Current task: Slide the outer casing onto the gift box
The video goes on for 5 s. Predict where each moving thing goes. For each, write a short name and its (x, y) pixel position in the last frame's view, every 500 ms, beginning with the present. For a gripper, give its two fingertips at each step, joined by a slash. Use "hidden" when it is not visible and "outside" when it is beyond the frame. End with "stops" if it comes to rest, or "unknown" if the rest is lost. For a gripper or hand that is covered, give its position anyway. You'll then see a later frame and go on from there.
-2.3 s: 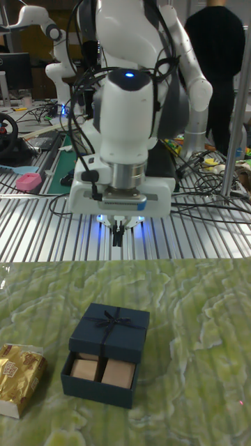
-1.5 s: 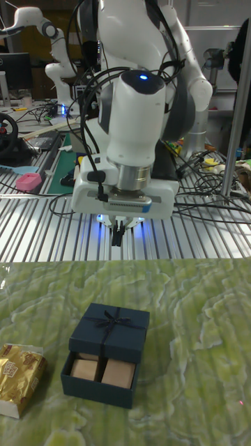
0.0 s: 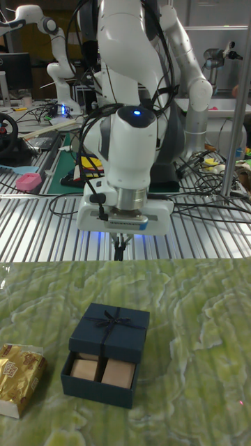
robot gripper: (116, 260)/(121, 260) (117, 262)/(122, 262) (118, 264)/(123, 265) (120, 266)/(124, 267) (121, 274)/(125, 274) (121, 279)/(125, 280) (120, 283)/(125, 284) (120, 287)/(125, 288) (121, 291)/(125, 291) (122, 294)/(126, 294) (122, 297)/(126, 297)

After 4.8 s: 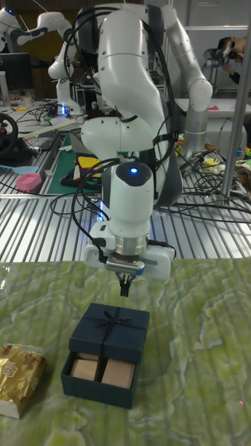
dark blue gift box lid with ribbon: (111, 333) (111, 333) (111, 333) (111, 333) (111, 333) (110, 334) (109, 336) (109, 338) (108, 339) stops
robot gripper: (122, 296)/(126, 296) (122, 300)/(127, 301) (122, 306)/(127, 307) (123, 313)/(127, 314) (124, 313)/(128, 314) (125, 313)/(130, 314) (126, 312)/(130, 313) (125, 306)/(129, 307) (123, 300)/(128, 302) (123, 300)/(127, 301) (123, 313)/(127, 314)

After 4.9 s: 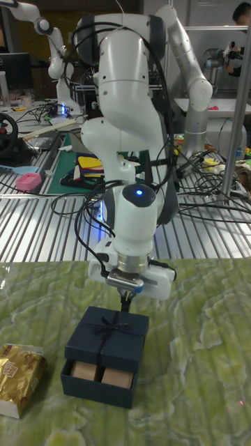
dark blue gift box lid with ribbon: (108, 340) (108, 340) (108, 341) (107, 342) (106, 345) (106, 346) (106, 347) (105, 348) (105, 348) (105, 349) (104, 352)
robot gripper: (122, 313)/(127, 314) (124, 313)/(128, 314) (125, 314)/(129, 315) (125, 315)/(130, 316) (123, 317)/(128, 318) (122, 315)/(126, 316) (120, 313)/(125, 313) (116, 311)/(121, 312) (113, 312)/(118, 313) (116, 321)/(120, 322) (116, 323)/(121, 324)

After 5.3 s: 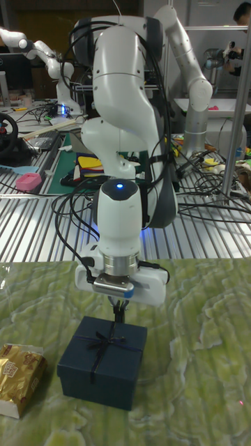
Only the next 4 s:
dark blue gift box lid with ribbon: (104, 354) (104, 357) (104, 360) stops
robot gripper: (117, 325)/(122, 326) (118, 324)/(123, 325) (120, 323)/(125, 324) (124, 317)/(128, 318) (128, 311)/(133, 312) (128, 322)/(133, 323) (122, 320)/(128, 321) (113, 309)/(119, 310) (106, 301)/(111, 301)

